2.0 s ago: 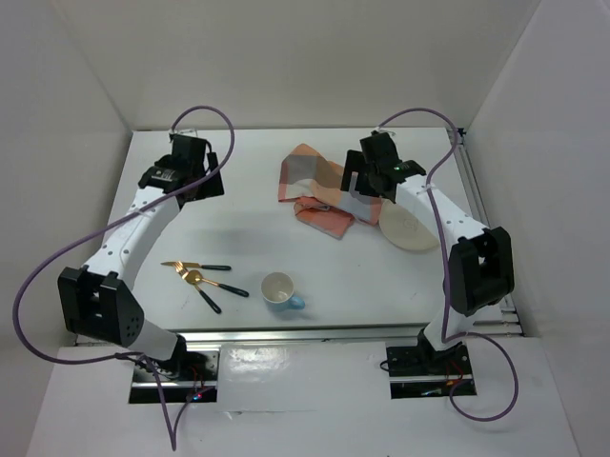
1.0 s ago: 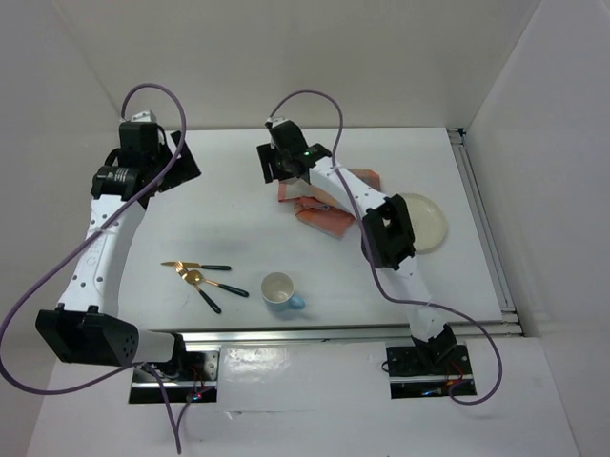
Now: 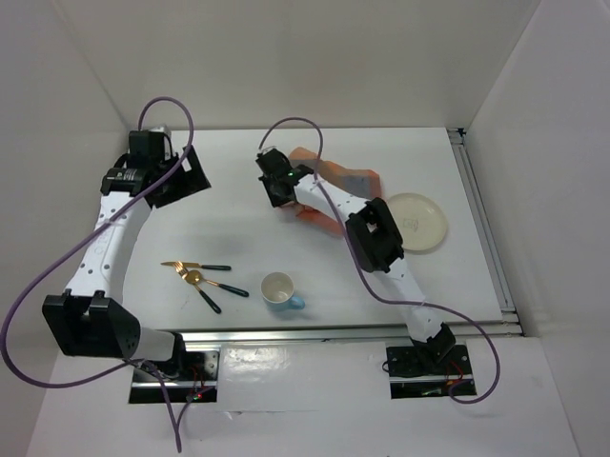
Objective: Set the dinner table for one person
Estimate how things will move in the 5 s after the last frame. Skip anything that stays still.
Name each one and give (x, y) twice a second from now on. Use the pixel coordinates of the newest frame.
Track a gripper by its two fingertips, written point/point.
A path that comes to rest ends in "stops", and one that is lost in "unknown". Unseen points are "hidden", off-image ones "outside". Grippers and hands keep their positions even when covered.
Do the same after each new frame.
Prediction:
orange and blue checked cloth placemat: (330, 191) (338, 186) (340, 192) (341, 192) (341, 192) (339, 189) (327, 179) (298, 156) (292, 149) (287, 151) (282, 204)
robot's left gripper: (179, 197)/(209, 185) (227, 209)/(247, 198) (295, 219)/(300, 219) (302, 215)/(315, 209) (303, 215)/(317, 209) (308, 214)/(308, 214) (264, 151)/(264, 151) (191, 92)/(191, 92) (205, 97)/(205, 97) (198, 137)/(198, 137) (188, 184)/(188, 184)
robot's right gripper: (279, 200)/(279, 200) (343, 112)/(343, 112) (366, 132)/(366, 132) (372, 135)/(372, 135) (380, 134)/(380, 134) (381, 135)/(381, 135) (396, 126)/(396, 126) (402, 98)/(402, 98) (381, 87)/(381, 87) (377, 135)/(377, 135) (367, 198)/(377, 201)

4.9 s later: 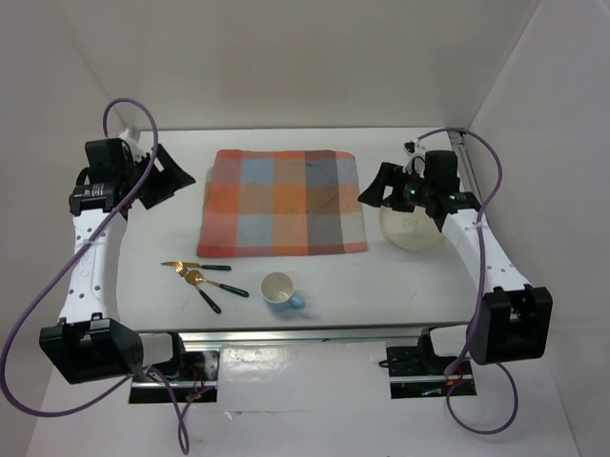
orange and blue checked cloth placemat: (282, 204) (282, 204) (284, 204) (294, 207) stops
light blue mug: (281, 291) (281, 291) (281, 291) (281, 291) (281, 291) (281, 291) (285, 278) (316, 169) (347, 164) stops
robot's left gripper: (175, 192)/(193, 180) (218, 212)/(218, 212) (228, 221)/(228, 221) (237, 223)/(237, 223) (229, 181)/(230, 180) (216, 185)/(220, 184) (215, 186)/(216, 185) (223, 201)/(223, 201) (228, 212)/(229, 212) (231, 213)/(232, 213) (231, 212)/(235, 211)
robot's right gripper: (361, 197)/(381, 202) (343, 202)/(343, 202) (348, 217)/(348, 217) (360, 223)/(360, 223) (328, 196)/(352, 199) (276, 278)/(299, 265) (291, 278)/(293, 277) (332, 159)/(334, 159) (360, 164)/(362, 164) (345, 159)/(365, 163) (402, 145)/(425, 160)

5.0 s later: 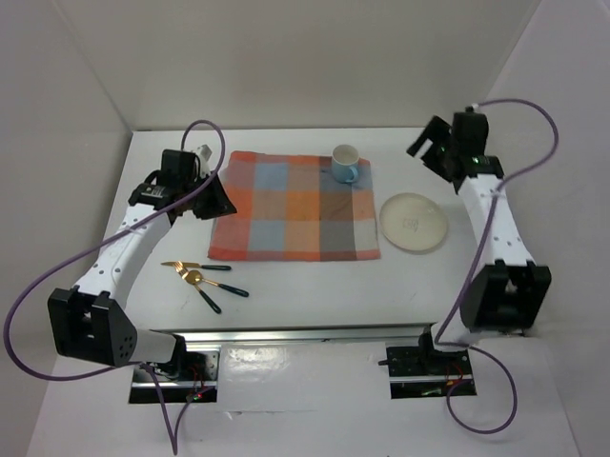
cream round plate: (413, 222) (413, 222) (410, 215) (369, 188) (297, 194) (291, 202) stops
gold spoon with dark handle: (217, 284) (217, 284) (217, 284) (217, 284) (217, 284) (217, 284) (217, 284) (217, 284) (218, 283) (231, 270) (323, 221)
robot's left gripper: (230, 211)/(236, 210) (232, 213)/(244, 209) (232, 217)/(244, 214) (219, 229)/(229, 225) (184, 262)/(201, 248) (191, 282)/(208, 266) (179, 256)/(197, 239) (145, 206)/(163, 187) (150, 217)/(168, 199) (152, 220)/(170, 202) (159, 222)/(176, 204)
robot's right gripper: (408, 151)/(431, 168) (410, 246)/(424, 267) (420, 243)/(420, 243) (399, 190)/(399, 190) (325, 204)/(325, 204) (309, 201)/(325, 209) (289, 202)/(310, 205) (236, 295)/(249, 277) (231, 291)/(236, 284) (238, 284)/(241, 280) (329, 238)/(334, 237)

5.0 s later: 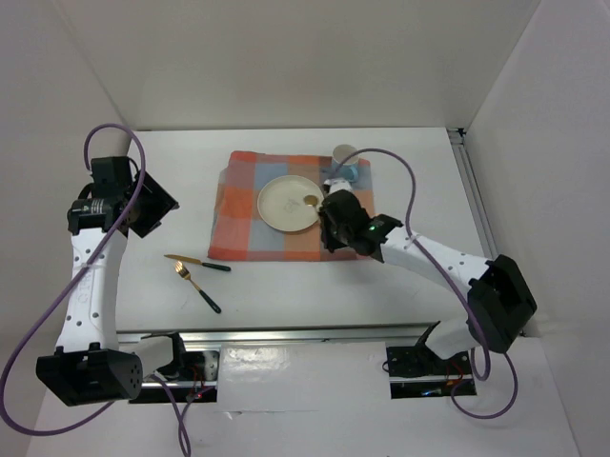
gold spoon with dark handle: (322, 221) (349, 223) stops
gold fork with dark handle: (198, 288) (198, 288) (198, 288) (198, 288) (198, 288) (196, 281) (188, 239) (235, 196) (242, 213) stops
robot's left gripper: (158, 222)/(176, 204) (165, 232)/(182, 216) (169, 238)/(185, 221) (165, 242)/(182, 226) (187, 301)/(202, 286) (203, 295)/(205, 294) (188, 243)/(188, 243) (234, 200)/(234, 200) (239, 221)/(239, 221) (231, 224)/(248, 225) (174, 182)/(204, 173)
robot's right gripper: (322, 238)/(328, 237) (350, 234)/(355, 235) (343, 227)/(350, 229) (322, 222)/(339, 221) (270, 245)/(287, 238) (275, 244)/(291, 237) (286, 233)/(303, 227) (310, 226)/(328, 222) (321, 234)/(341, 230) (318, 236)/(343, 231) (253, 267)/(271, 253)

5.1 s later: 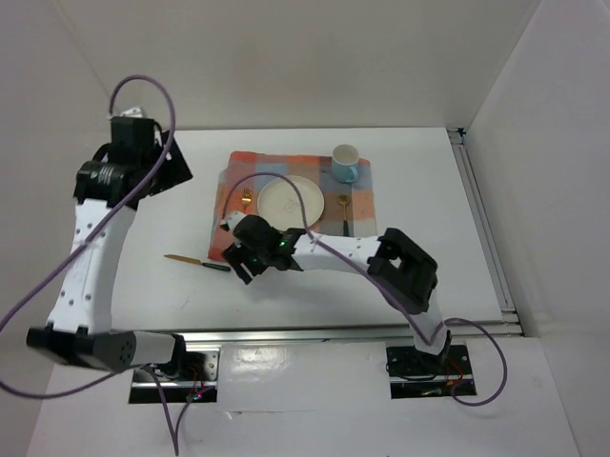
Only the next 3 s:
gold knife with dark handle: (197, 263) (197, 263) (198, 261) (226, 270) (315, 234) (339, 221) (338, 223)
robot's left gripper: (155, 185)/(186, 172) (155, 200)/(185, 187) (156, 202)/(186, 189) (158, 200)/(188, 188) (166, 196)/(194, 183) (168, 199)/(196, 187) (169, 200)/(197, 188)
robot's right gripper: (240, 274)/(256, 257) (205, 271)/(217, 256) (204, 280)/(211, 270) (235, 290)/(236, 289) (325, 243)/(328, 243) (339, 231)/(342, 232) (328, 221)/(346, 224)

